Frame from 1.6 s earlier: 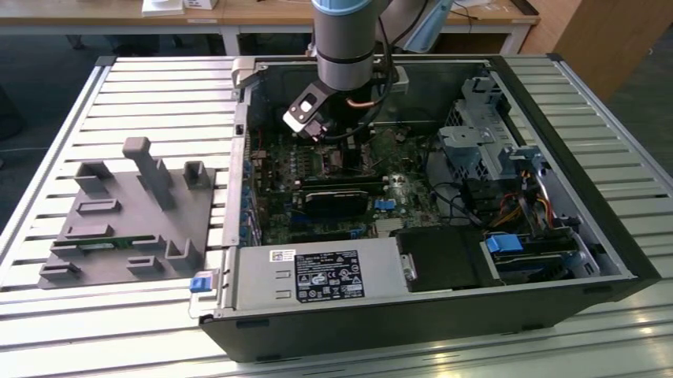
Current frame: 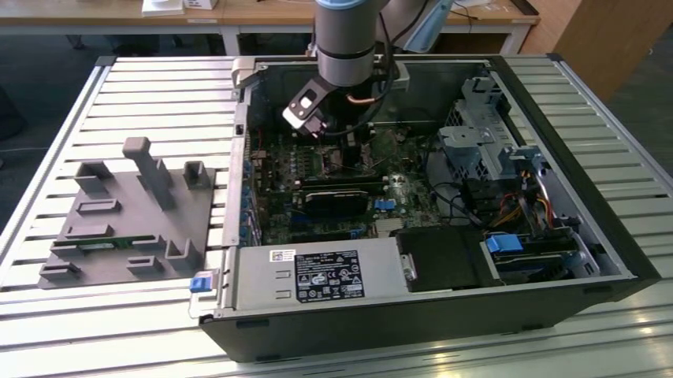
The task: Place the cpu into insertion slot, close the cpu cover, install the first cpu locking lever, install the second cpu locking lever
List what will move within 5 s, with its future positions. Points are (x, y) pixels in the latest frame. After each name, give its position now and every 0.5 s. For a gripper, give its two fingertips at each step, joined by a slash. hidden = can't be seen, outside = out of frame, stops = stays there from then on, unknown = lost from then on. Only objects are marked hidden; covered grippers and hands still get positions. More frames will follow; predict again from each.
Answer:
gripper: (347, 175)/(343, 153) (347, 174)/(343, 152) (346, 170)/(343, 155) (344, 165)/(343, 159) (344, 161)/(344, 161) stops

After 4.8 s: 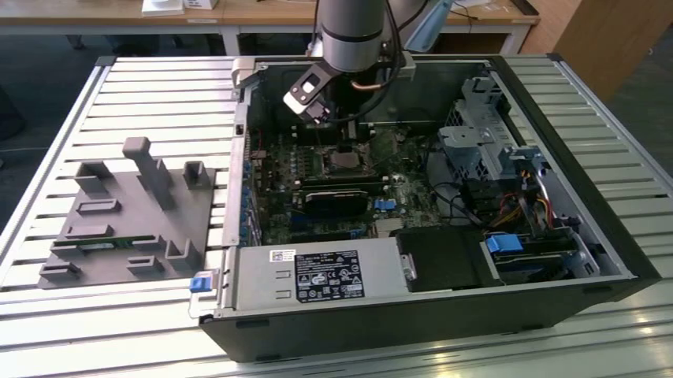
gripper: (344, 157)/(344, 157) (344, 154)/(344, 153) (344, 153)/(344, 153) (343, 155)/(343, 154) (343, 156)/(343, 156) (348, 156)/(348, 156) (353, 155)/(353, 155) (353, 154)/(353, 154) (354, 148)/(354, 147) (355, 142)/(355, 142) (362, 142)/(362, 141)

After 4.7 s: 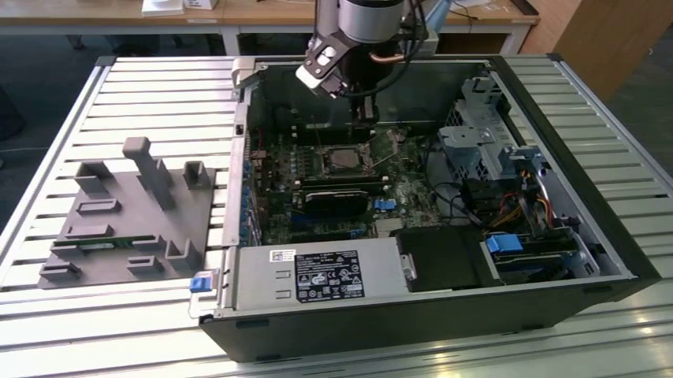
gripper: (356, 142)/(356, 142) (366, 141)/(366, 141) (372, 141)/(372, 141) (374, 142)/(374, 141) (375, 142)/(375, 142) (378, 143)/(378, 143) (381, 142)/(381, 142) (387, 142)/(387, 142) stops

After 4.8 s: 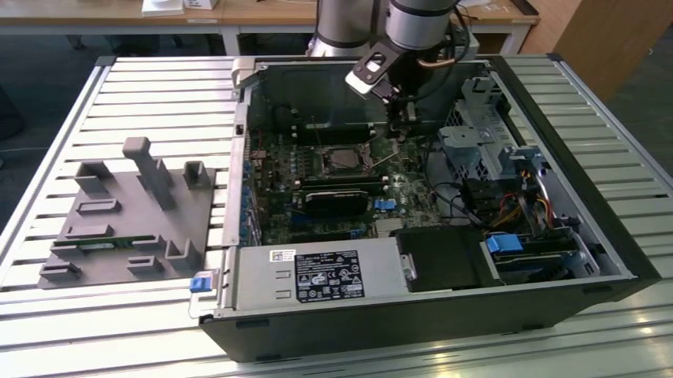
gripper: (390, 143)/(390, 142) (392, 143)/(392, 143) (396, 142)/(396, 142) (400, 142)/(400, 142) (403, 142)/(402, 142) (405, 142)/(405, 142) (405, 144)/(405, 144) (405, 145)/(405, 145) (404, 146)/(404, 146) (402, 147)/(402, 146) (396, 147)/(396, 147)

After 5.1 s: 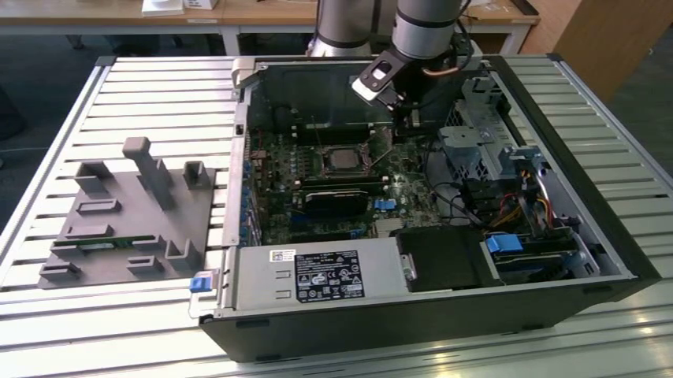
metal CPU socket cover: (379, 146) (377, 145) (377, 145) (376, 145) (375, 145) (373, 144) (371, 143) (368, 143) (364, 143) stops
gripper: (395, 147)/(395, 147) (392, 147)/(392, 147) (391, 147)/(391, 147) (391, 147)/(390, 147) (390, 147)/(390, 147) (387, 148)/(386, 147) (383, 148)/(382, 148) (376, 149)/(376, 148) (370, 149)/(370, 149) (366, 150)/(366, 150) (364, 154)/(364, 154)

